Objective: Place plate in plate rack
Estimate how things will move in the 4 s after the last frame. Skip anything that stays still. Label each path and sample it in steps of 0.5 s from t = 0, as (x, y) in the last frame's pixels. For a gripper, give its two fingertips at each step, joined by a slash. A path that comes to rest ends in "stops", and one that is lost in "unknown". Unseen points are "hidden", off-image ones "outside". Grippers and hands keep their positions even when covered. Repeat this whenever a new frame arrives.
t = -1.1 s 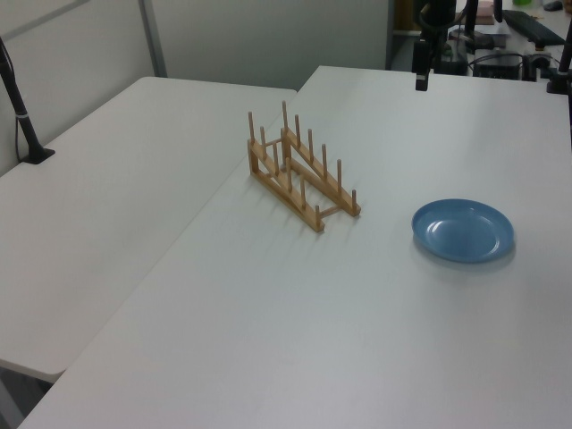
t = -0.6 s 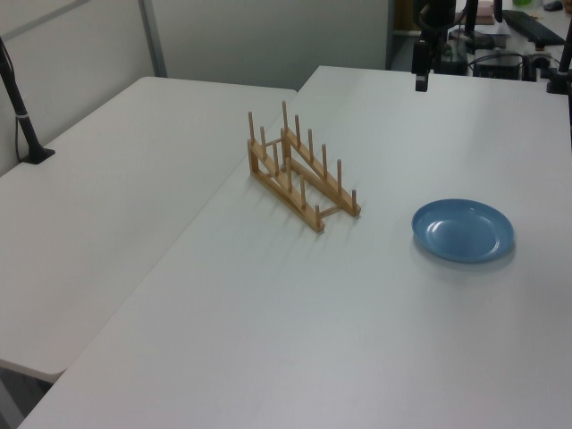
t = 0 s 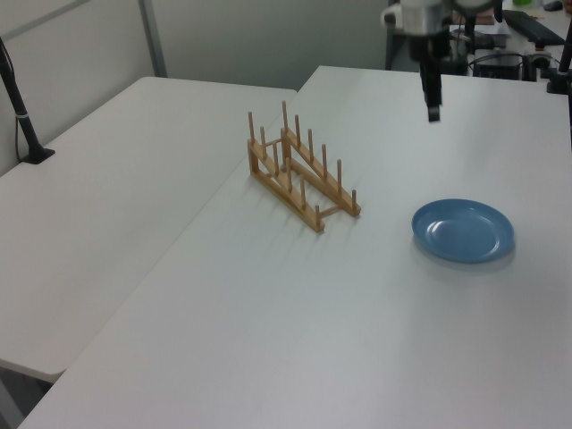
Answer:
blue plate: (463, 231) (463, 231) (464, 231) (438, 207) (369, 140) (298, 85) (294, 102) (295, 112) (295, 129)
gripper: (430, 100)/(433, 120) (443, 174)/(455, 185) (446, 204)/(449, 207) (424, 174)/(425, 176) (380, 99)/(380, 100) (323, 56)/(322, 57) (321, 72)/(320, 73) (321, 81)/(320, 82) (318, 89)/(313, 99)

